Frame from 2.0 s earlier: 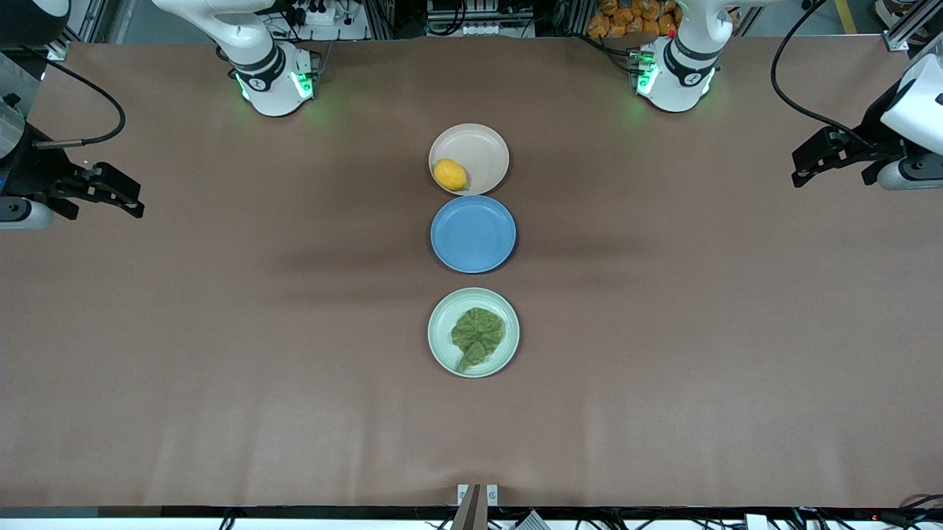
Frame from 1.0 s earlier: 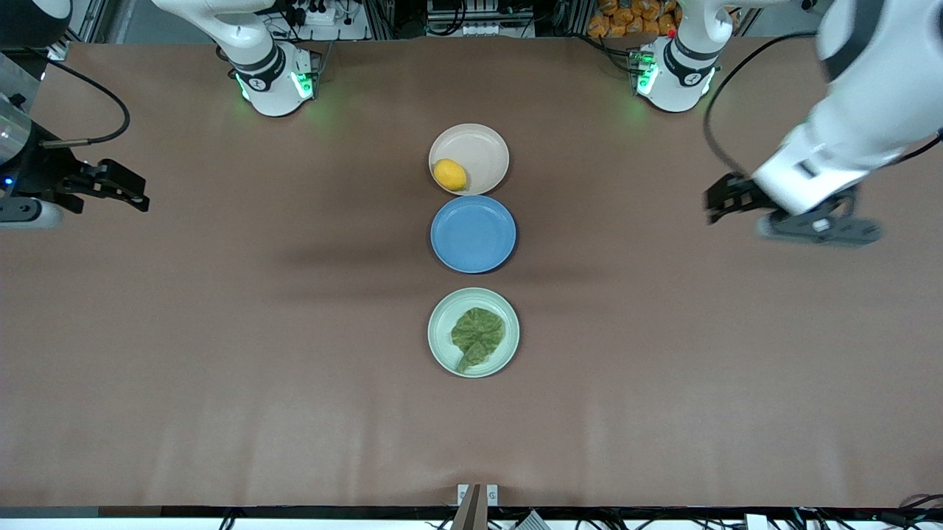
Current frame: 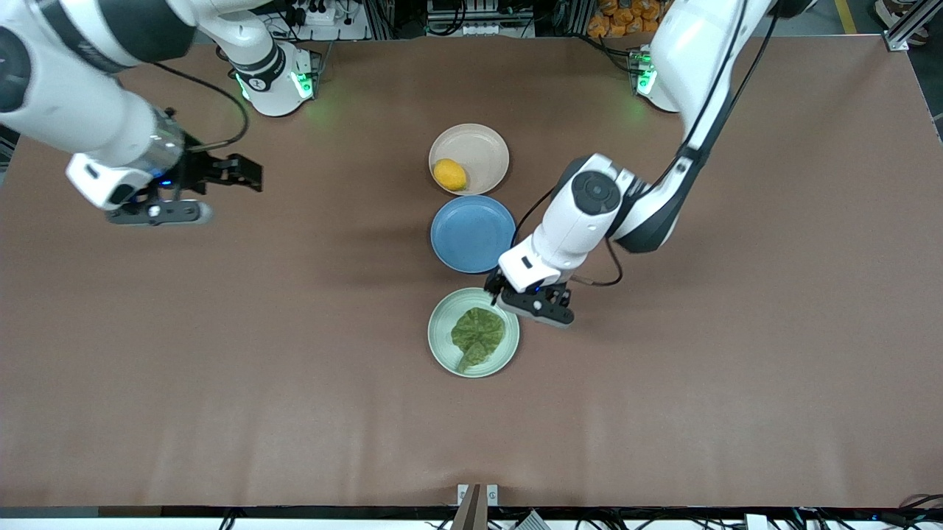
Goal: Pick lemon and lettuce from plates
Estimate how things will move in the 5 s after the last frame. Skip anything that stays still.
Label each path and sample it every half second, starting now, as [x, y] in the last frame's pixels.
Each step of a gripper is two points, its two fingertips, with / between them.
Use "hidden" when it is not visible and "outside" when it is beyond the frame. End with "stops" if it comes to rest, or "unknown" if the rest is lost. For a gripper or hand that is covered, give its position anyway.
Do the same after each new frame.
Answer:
green lettuce leaf: [477, 336] [477, 336] [477, 336] [477, 336] [473, 338] [471, 342] [494, 351] [544, 365] [654, 361] [692, 349] [682, 344]
robot's left gripper: [495, 301]/[537, 315] [470, 313]/[509, 327] [461, 316]/[498, 332] [459, 320]/[495, 336] [463, 325]/[491, 337] [475, 333]/[482, 337] [486, 344]/[488, 344] [541, 353]/[543, 353] [673, 349]/[675, 350] [706, 337]/[707, 338] [695, 335]/[697, 336]
robot's right gripper: [206, 189]/[257, 186] [265, 171]/[317, 166] [306, 165]/[354, 159] [352, 152]/[395, 144] [384, 145]/[425, 133] [407, 159]/[445, 146] [423, 166]/[459, 154] [431, 171]/[465, 160] [428, 177]/[462, 168] [438, 176]/[463, 170] [432, 186]/[459, 183]

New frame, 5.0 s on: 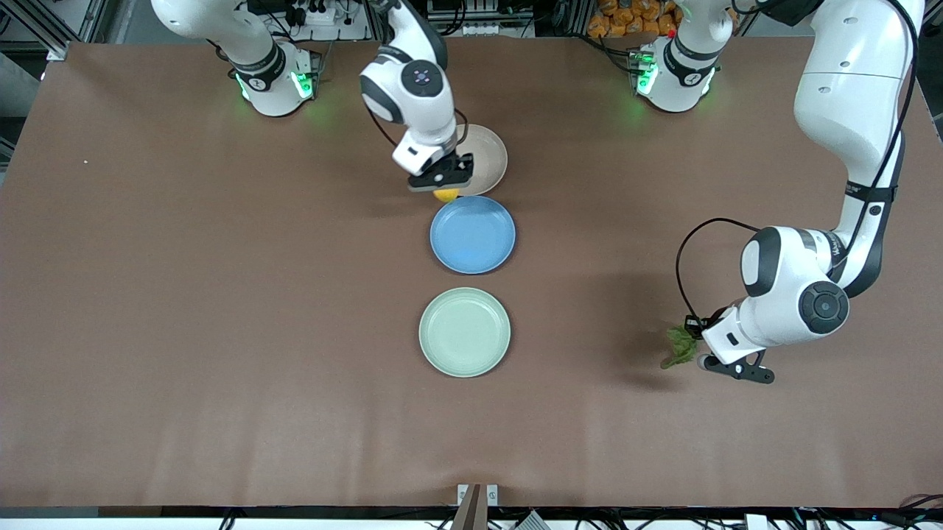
yellow lemon: [445, 187] [383, 235] [324, 264] [249, 281] [207, 291] stops
robot's left gripper: [695, 335]/[697, 336] [694, 344]/[721, 350] [725, 350]/[774, 359] [755, 319]/[808, 317] [792, 275]/[850, 267] [815, 226]/[879, 218] [812, 208]/[876, 199] [809, 198]/[875, 194] [812, 197]/[879, 195] [812, 197]/[879, 195] [806, 191]/[871, 189]
robot's right gripper: [431, 186]/[458, 184] [373, 229]/[401, 235] [312, 258]/[340, 264] [236, 278]/[264, 278] [185, 290]/[214, 287] [188, 295]/[219, 291] [180, 300]/[221, 295] [175, 297]/[215, 291] [166, 271]/[208, 265] [156, 250]/[201, 247] [104, 245]/[156, 241]

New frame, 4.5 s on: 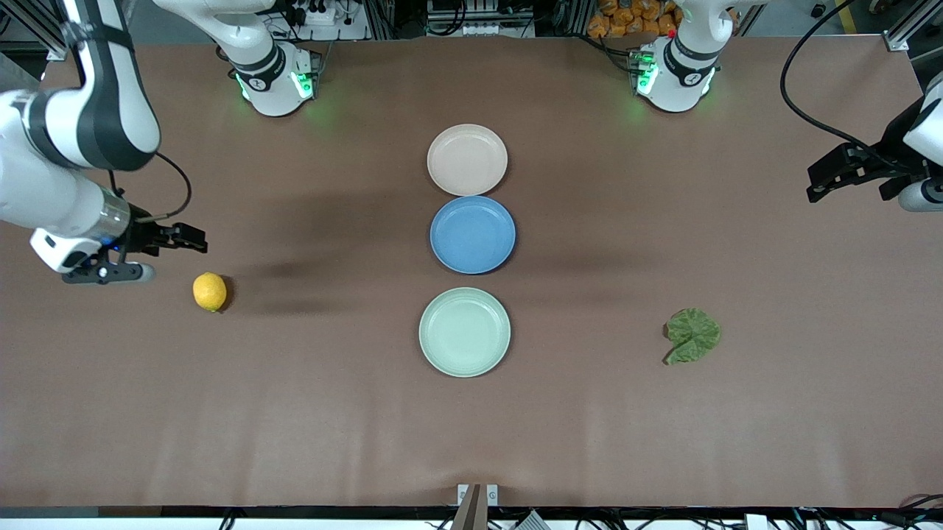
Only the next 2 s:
robot's right gripper: [159, 251]/[203, 248] [110, 246]/[161, 243] [45, 224]/[107, 219] [25, 212]/[89, 211] [23, 201]/[87, 201]

